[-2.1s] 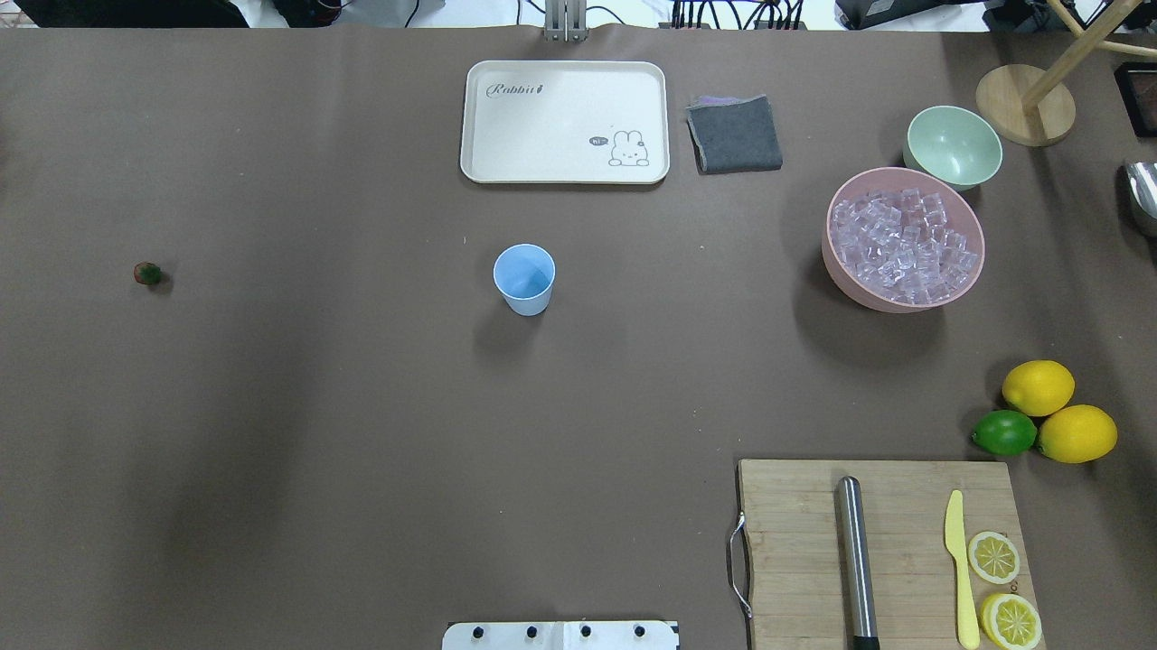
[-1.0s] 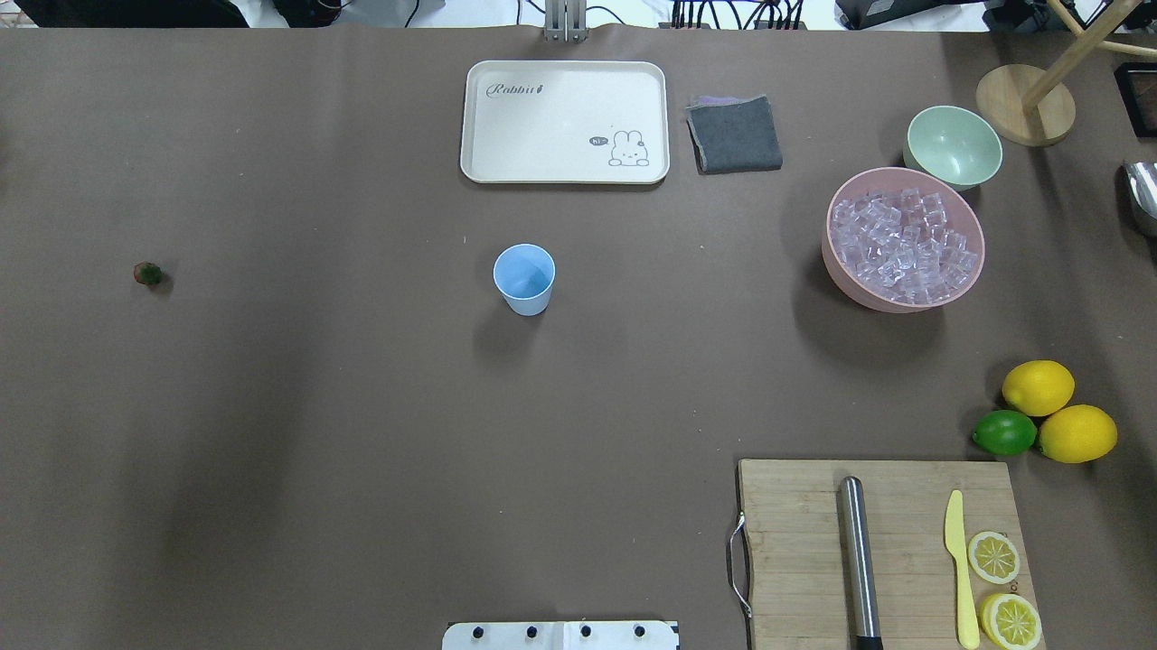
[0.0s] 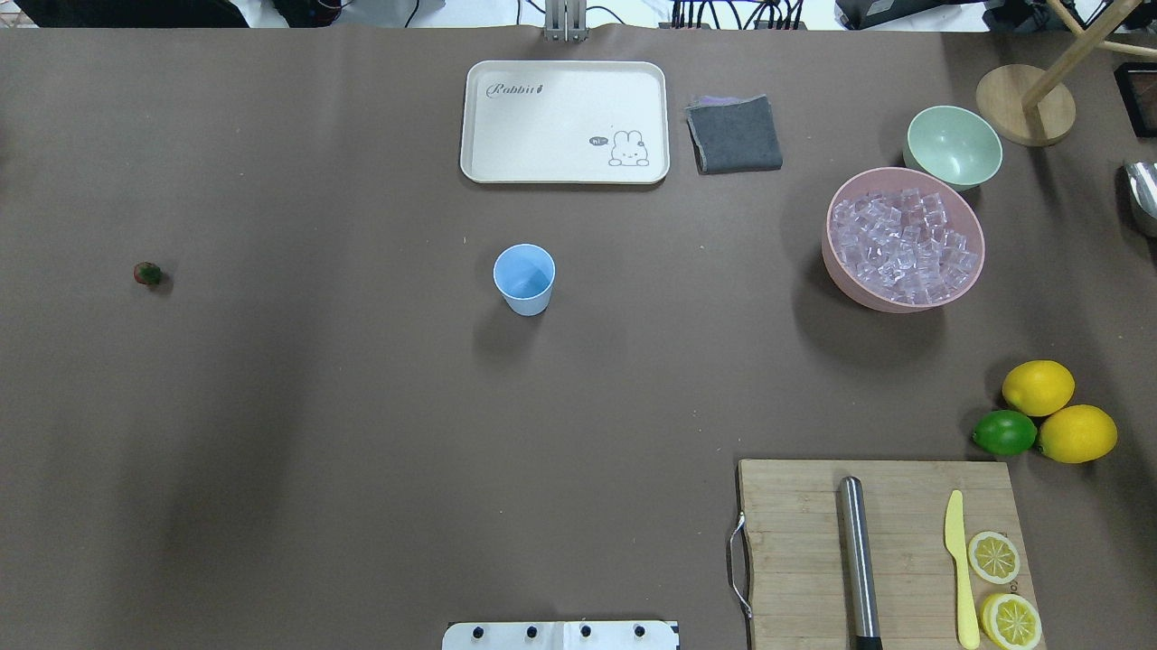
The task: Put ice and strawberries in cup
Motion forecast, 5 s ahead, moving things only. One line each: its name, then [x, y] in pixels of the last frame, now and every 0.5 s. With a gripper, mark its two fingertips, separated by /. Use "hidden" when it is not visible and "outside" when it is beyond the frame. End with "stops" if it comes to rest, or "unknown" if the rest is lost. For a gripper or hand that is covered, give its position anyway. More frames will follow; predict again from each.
robot's right gripper: outside outside outside outside outside outside outside outside [1030, 191]/[1102, 182] [916, 218]/[978, 208] [889, 235]/[940, 226]

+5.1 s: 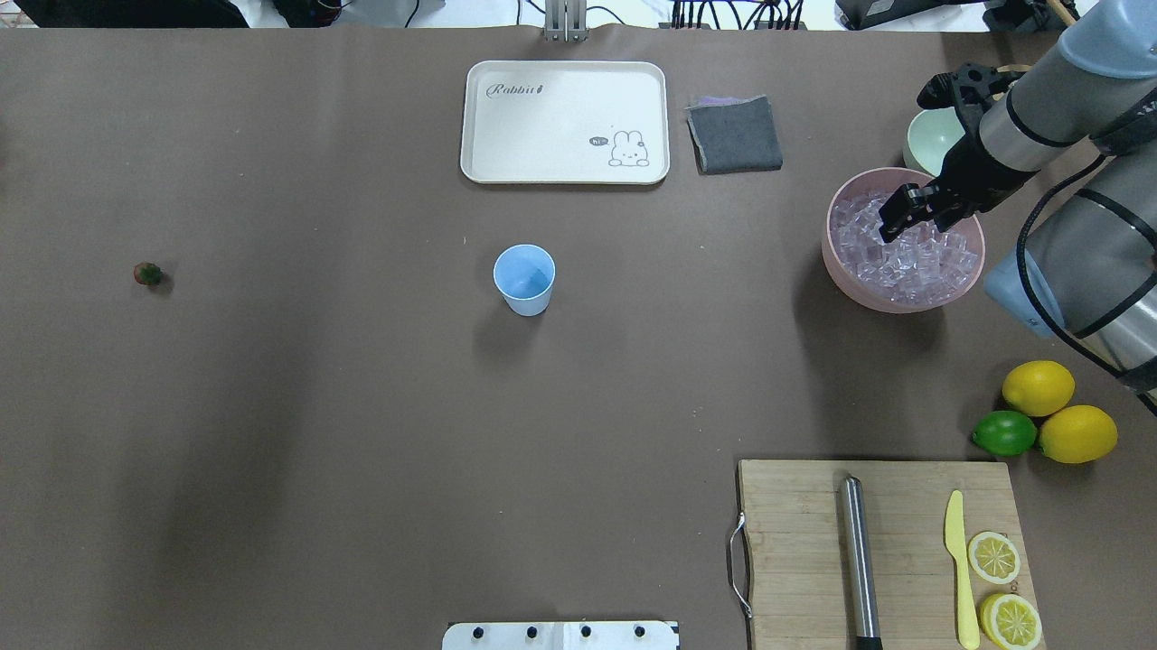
clear ice cube: [902, 265] [902, 265] [902, 265] [902, 265] [903, 264] [906, 251] [879, 211] [802, 190] [708, 221] [615, 252] [534, 279]
robot's right gripper: [886, 237]/[937, 227] [874, 251]/[923, 240] [871, 261]/[919, 250] [874, 264]/[922, 253] [885, 265]/[914, 258] [896, 254]/[913, 250] [879, 203]/[896, 199] [764, 184]/[782, 183] [614, 233]/[633, 234] [548, 263]/[568, 264] [524, 274]/[543, 275]

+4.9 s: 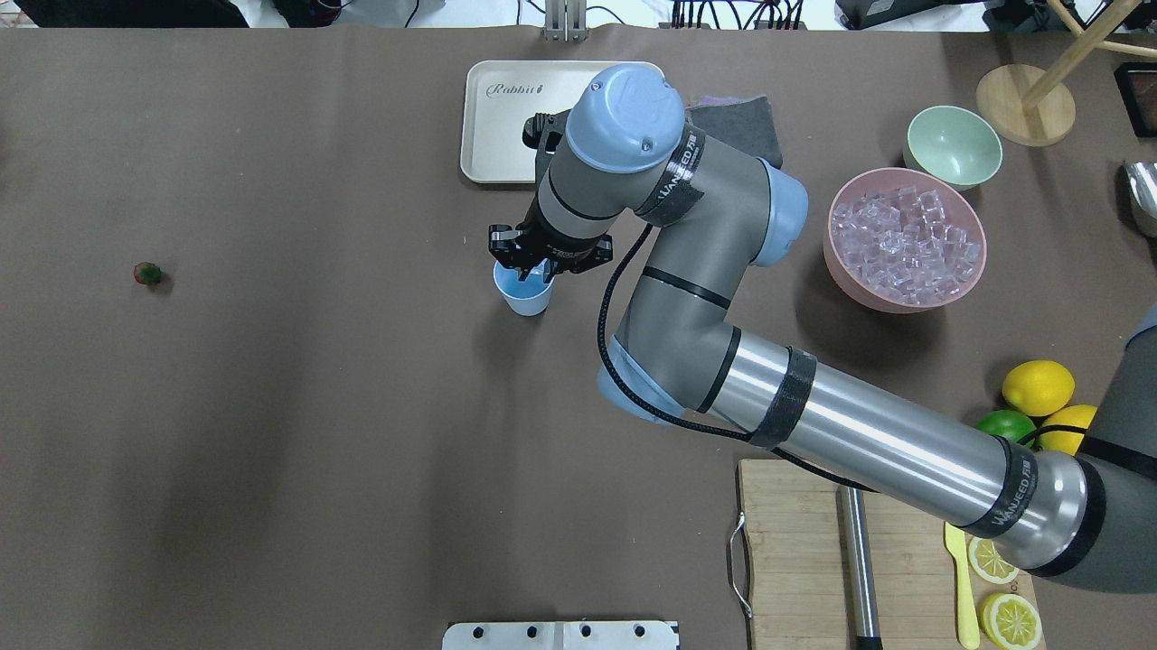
robot's right gripper: [526, 272]/[545, 274] [519, 272]/[539, 273] [504, 255]/[572, 262] [658, 194]/[734, 202] [823, 173]/[896, 165] [881, 193]/[948, 180] [871, 221]/[934, 208] [857, 248]/[918, 235] [861, 253]/[920, 240] [865, 255]/[915, 245] [867, 255]/[911, 245]

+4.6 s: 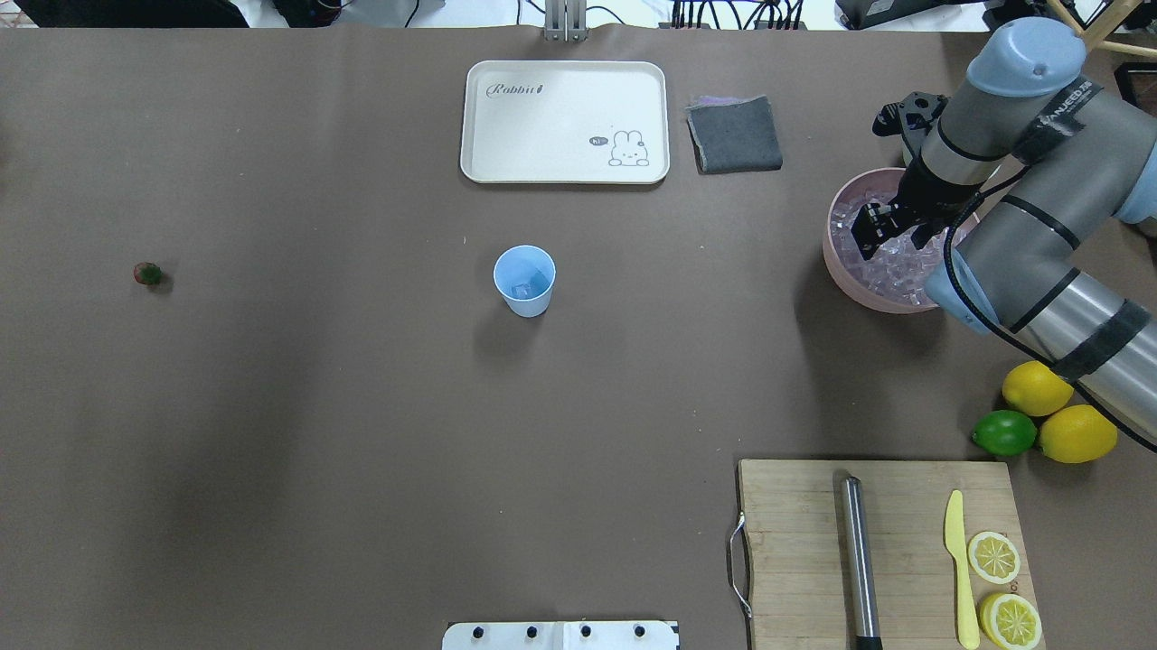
clear ice cube: [891, 247] [887, 236] [884, 226] [860, 220] [749, 235] [638, 251] [537, 266] [538, 277] stops
robot's right gripper: [865, 255]/[915, 245] [868, 254]/[907, 246] [876, 244]/[893, 240] [859, 212]/[878, 208] [706, 204]/[726, 205] [560, 239]/[581, 241] [527, 264]/[547, 266] [525, 270]/[549, 272] [503, 252]/[571, 261] [635, 215]/[709, 219] [815, 215]/[886, 202]

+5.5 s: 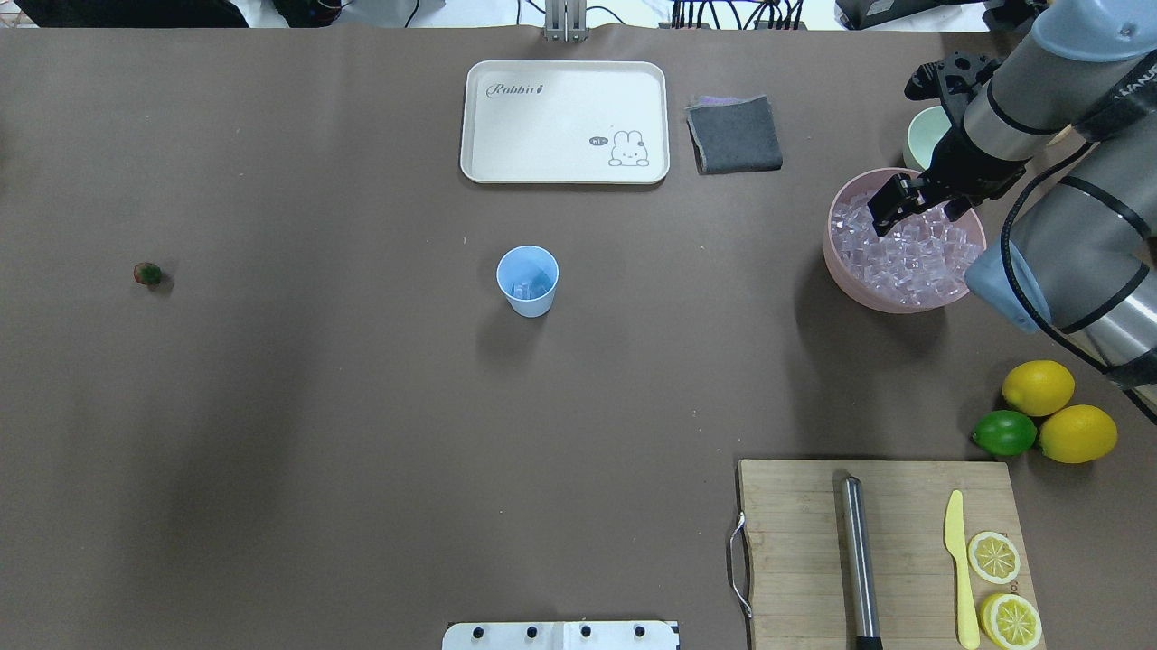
clear ice cube: [895, 276] [895, 276] [895, 276] [894, 277] [893, 278] [893, 261] [843, 215] [734, 195] [610, 226] [544, 260] [533, 278]
robot's right gripper: [878, 231]/[945, 217] [872, 257]/[934, 244] [864, 275]/[920, 263] [865, 281]/[918, 269] [870, 281]/[909, 272] [875, 265]/[897, 260] [843, 212]/[865, 209] [706, 190]/[730, 192] [575, 220]/[600, 224] [530, 262]/[554, 265] [518, 271]/[545, 275]

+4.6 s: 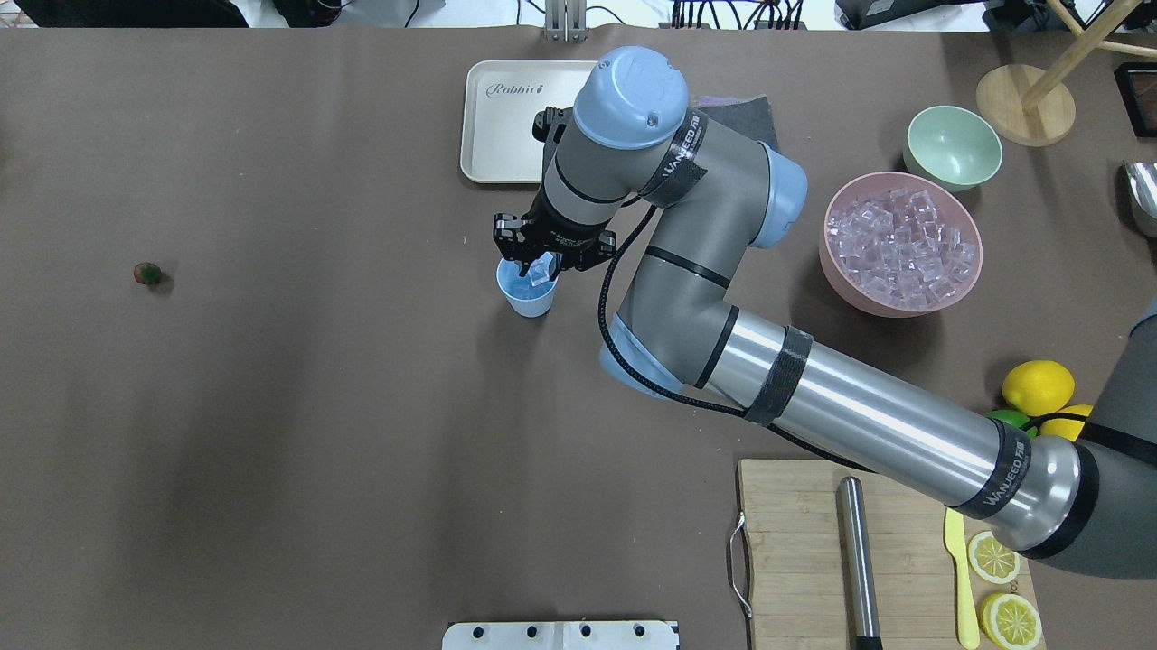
strawberry: [148, 274] [148, 274] [148, 274] [148, 274] [148, 274] [148, 274] [148, 274] [148, 274] [148, 274] [133, 228] [208, 159]
robot's left gripper: outside outside outside outside outside/[44, 221] [56, 252]/[120, 256] [117, 252]/[178, 256] [120, 262]/[178, 266] [140, 270]/[165, 272] [127, 240]/[150, 242] [175, 127]/[202, 123]
robot's right gripper: [527, 268]/[551, 272] [508, 266]/[548, 272] [512, 222]/[582, 237] [646, 175]/[714, 196] [777, 161]/[841, 174] [803, 168]/[866, 180] stops

